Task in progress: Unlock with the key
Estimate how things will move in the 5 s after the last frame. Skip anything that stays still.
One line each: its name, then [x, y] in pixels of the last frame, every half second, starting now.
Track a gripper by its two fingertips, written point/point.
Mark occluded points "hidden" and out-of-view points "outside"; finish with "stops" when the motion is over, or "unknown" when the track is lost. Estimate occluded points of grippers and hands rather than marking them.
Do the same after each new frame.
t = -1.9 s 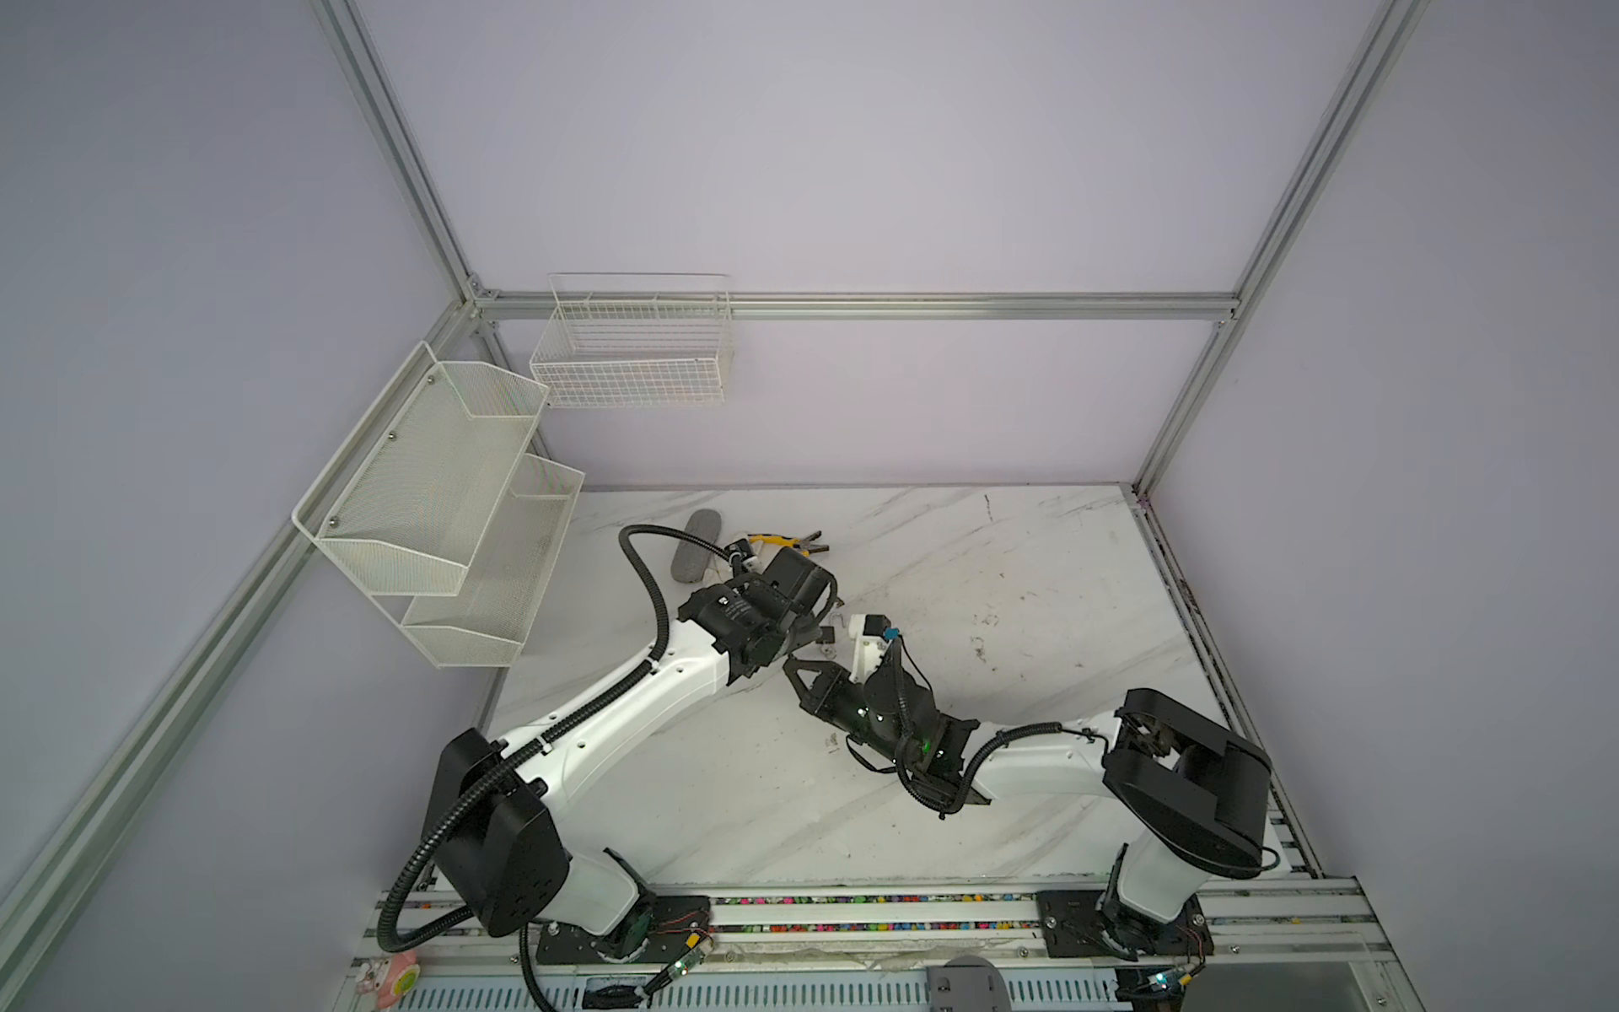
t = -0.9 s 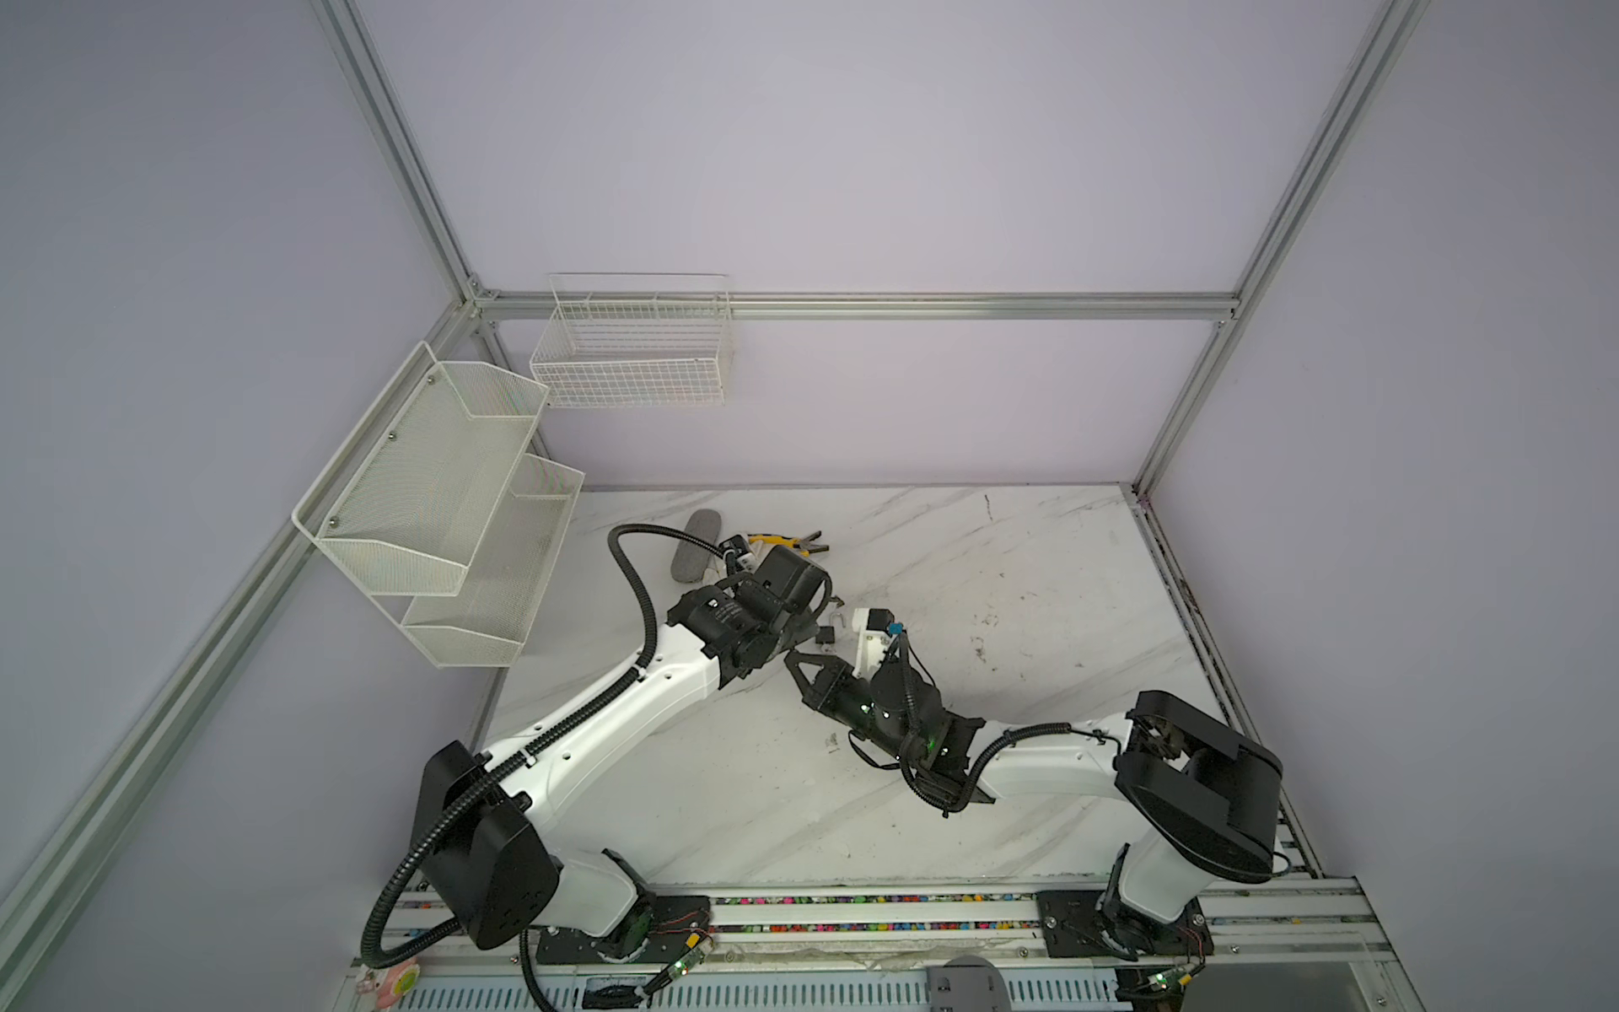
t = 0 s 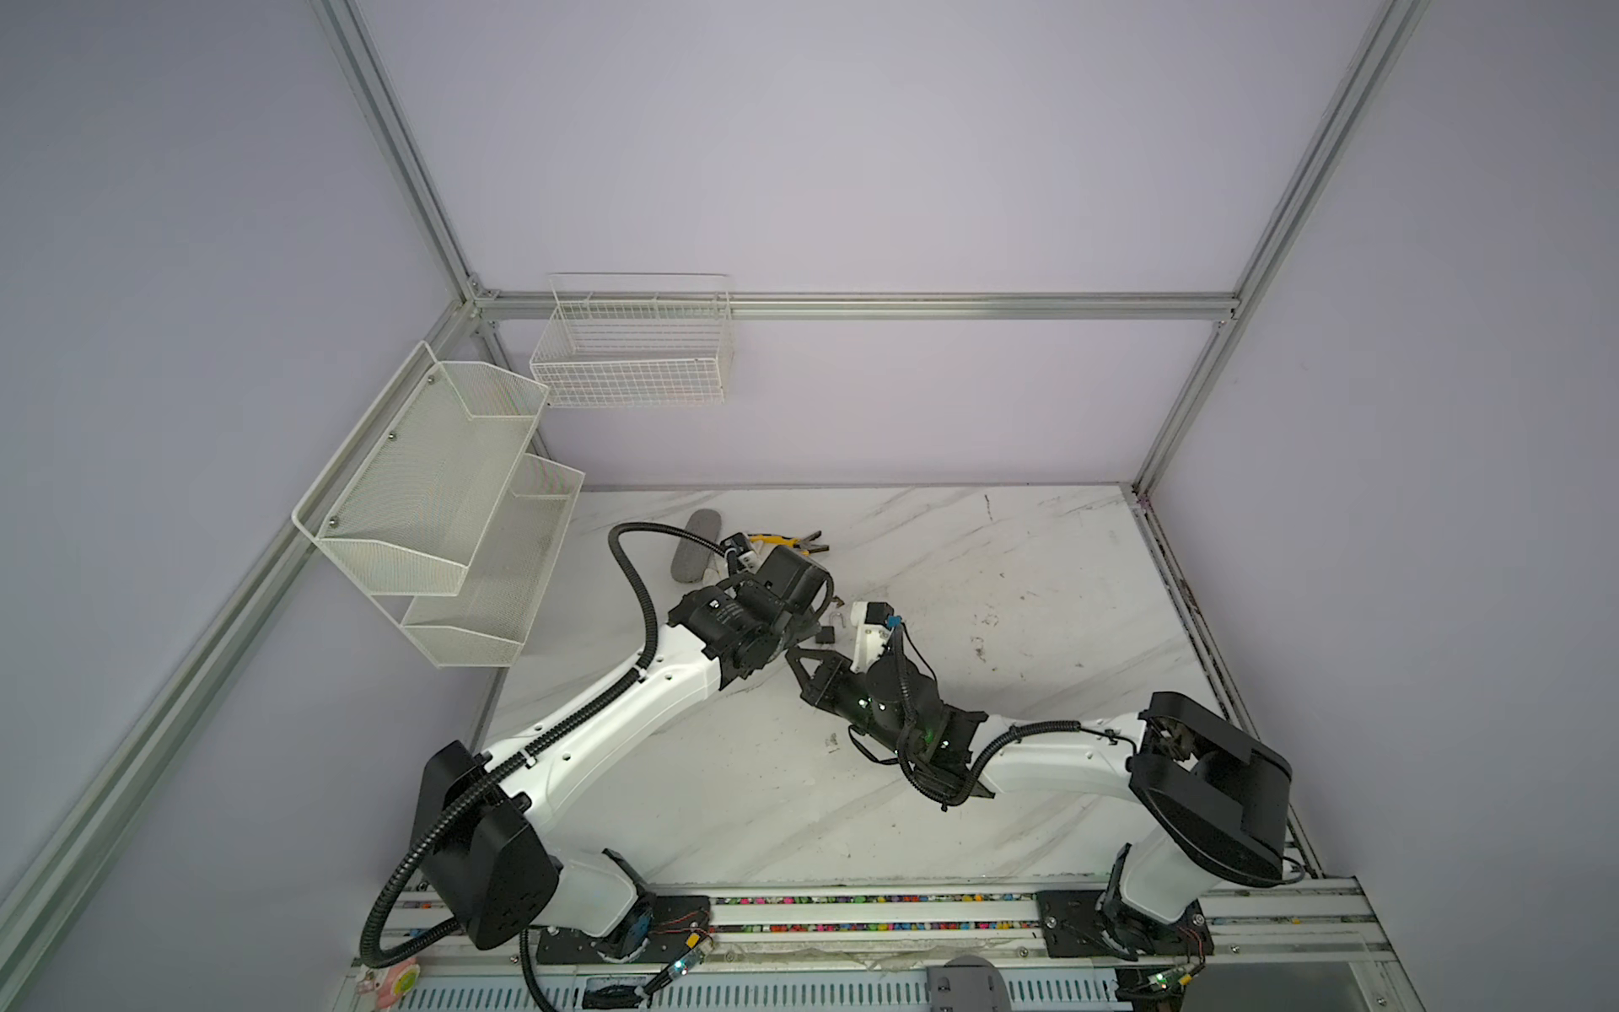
robot's left gripper: [777, 624]/[795, 615] [778, 617]/[796, 608] [778, 623]/[796, 614] [779, 623]/[798, 615] [778, 618]/[797, 609] [777, 645]/[795, 638] [776, 652]/[794, 645] [778, 661]/[796, 656] stops
robot's right gripper: [790, 651]/[792, 651] [794, 643]/[795, 643] [800, 648]/[802, 649] [797, 646]/[799, 646] [797, 640]/[799, 641] [791, 668]/[793, 669] [791, 676]/[792, 677] [790, 683]/[792, 685] [797, 685]/[798, 686] stops

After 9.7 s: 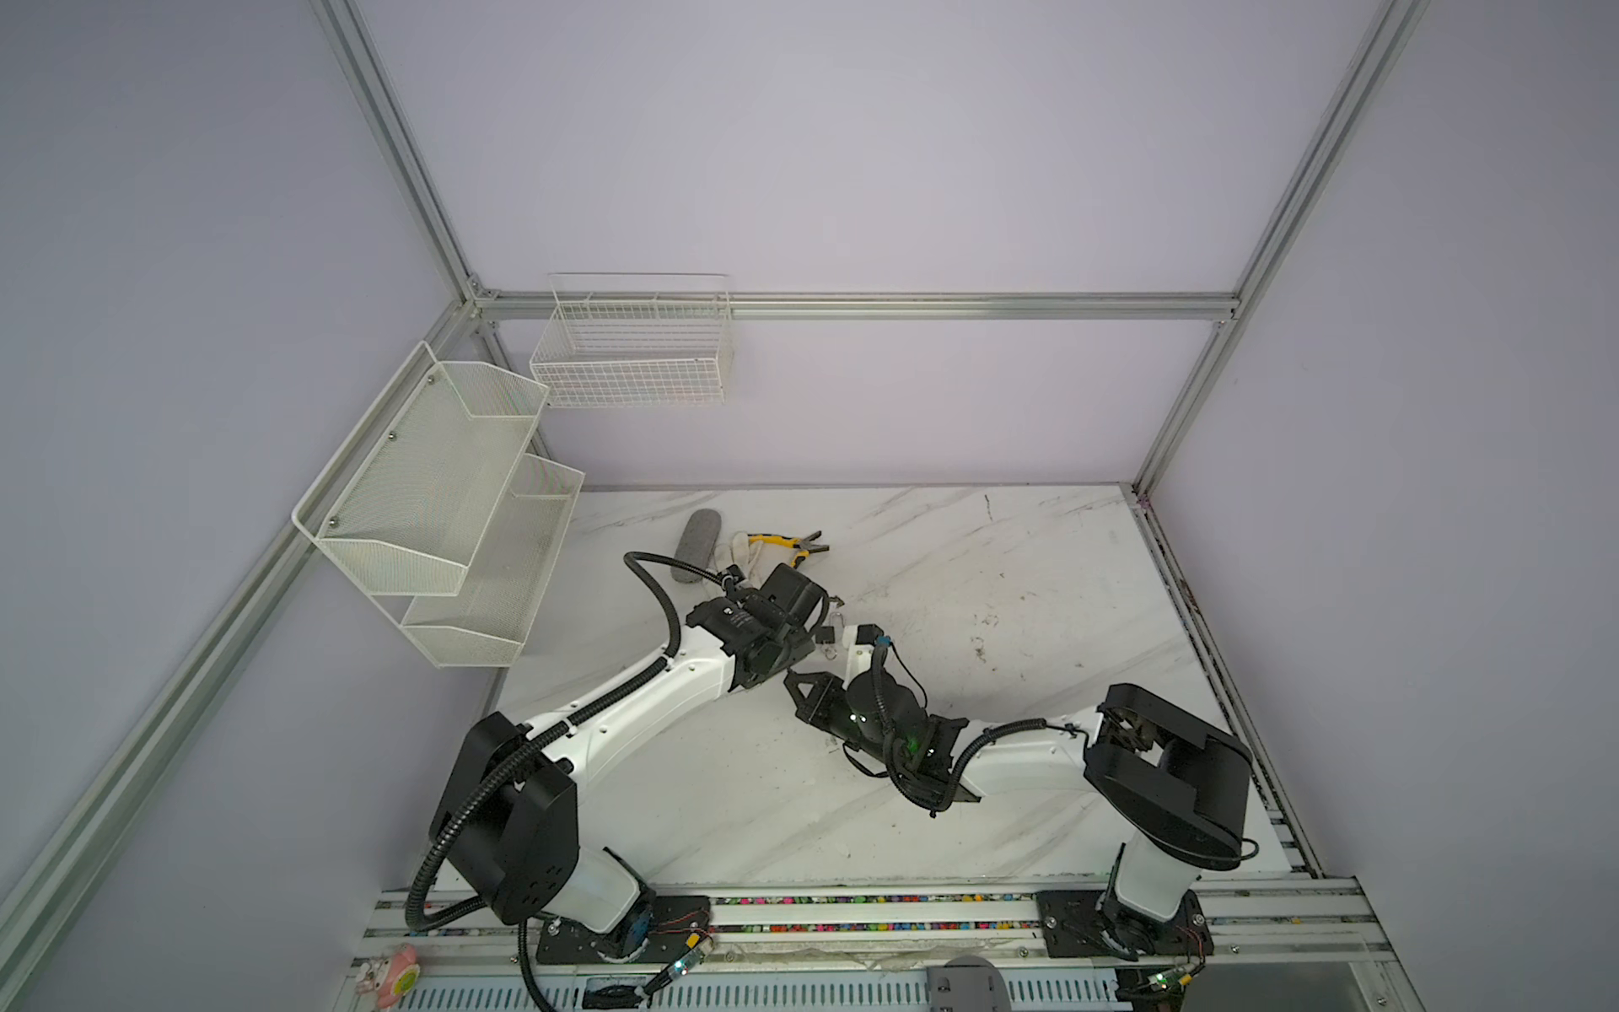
robot's left gripper: [771, 654]/[788, 644] [775, 644]/[792, 634] [774, 647]/[791, 637] [771, 648]/[788, 638] [768, 648]/[785, 638] [770, 647]/[788, 638] [770, 645]/[788, 636] [772, 659]/[787, 648] [756, 681]/[769, 666] stops

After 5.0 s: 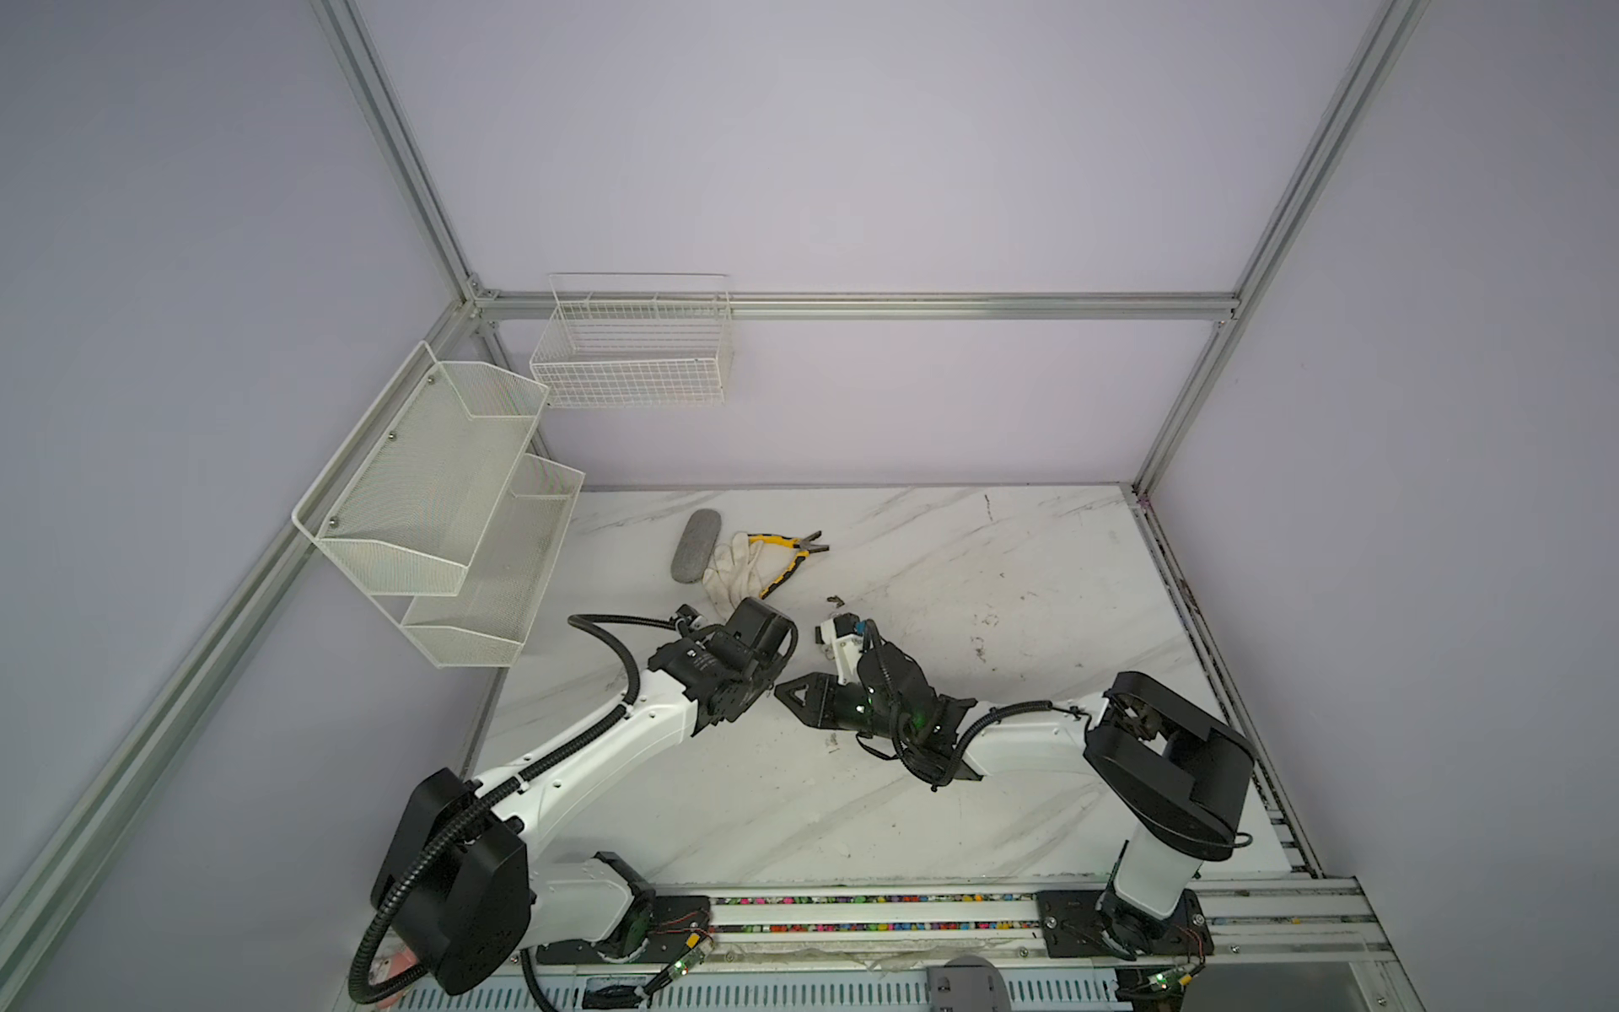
robot's left gripper: [747, 676]/[760, 661] [750, 672]/[763, 658] [754, 671]/[767, 656] [761, 637]/[772, 622] [776, 616]/[787, 604] [766, 605]/[785, 606] [804, 601]/[821, 612] stops
robot's right gripper: [776, 690]/[785, 692] [768, 677]/[774, 678] [769, 677]/[771, 678] [772, 646]/[773, 647] [790, 625]/[795, 630] [840, 580]/[865, 583] [821, 567]/[862, 559] [817, 569]/[860, 556] [812, 571]/[855, 555] [815, 575]/[858, 558] [825, 576]/[869, 558]

